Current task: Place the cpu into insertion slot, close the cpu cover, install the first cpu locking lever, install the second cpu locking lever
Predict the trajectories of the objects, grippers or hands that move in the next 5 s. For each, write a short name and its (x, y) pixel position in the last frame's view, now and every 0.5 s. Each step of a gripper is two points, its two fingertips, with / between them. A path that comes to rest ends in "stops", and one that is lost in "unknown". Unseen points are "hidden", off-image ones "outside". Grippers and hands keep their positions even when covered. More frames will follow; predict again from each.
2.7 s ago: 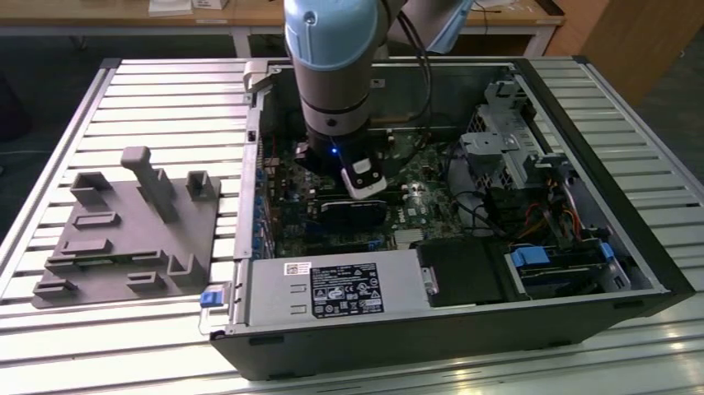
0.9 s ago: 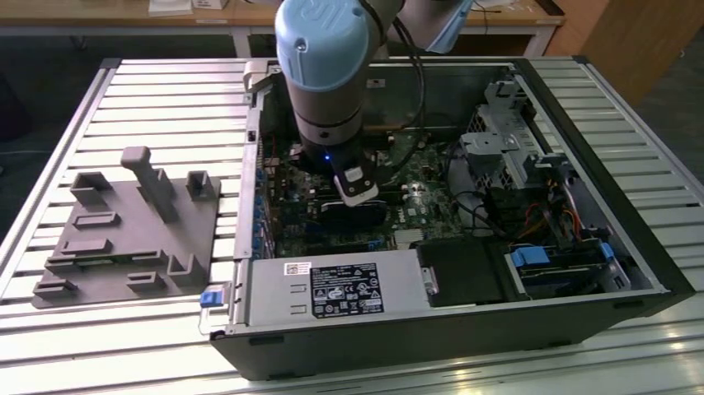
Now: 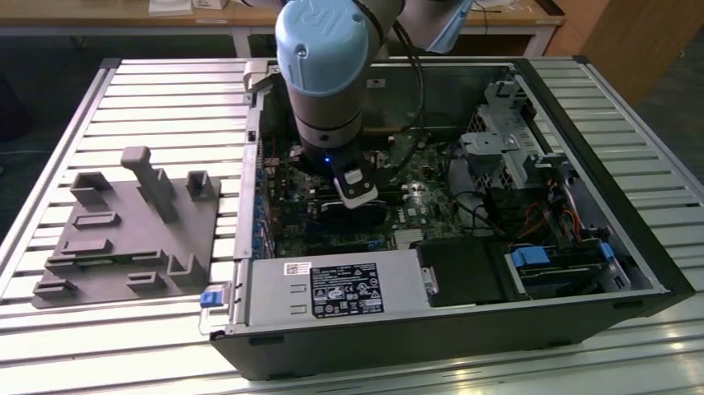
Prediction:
gripper: (337, 187)/(337, 187) (337, 184)/(337, 184) (337, 179)/(337, 179) (338, 181)/(338, 181) (341, 183)/(340, 183) (350, 183)/(349, 183) (359, 183)/(359, 183) (365, 183)/(365, 183) (367, 181)/(366, 180) (367, 177)/(366, 176) (367, 174)/(367, 173)

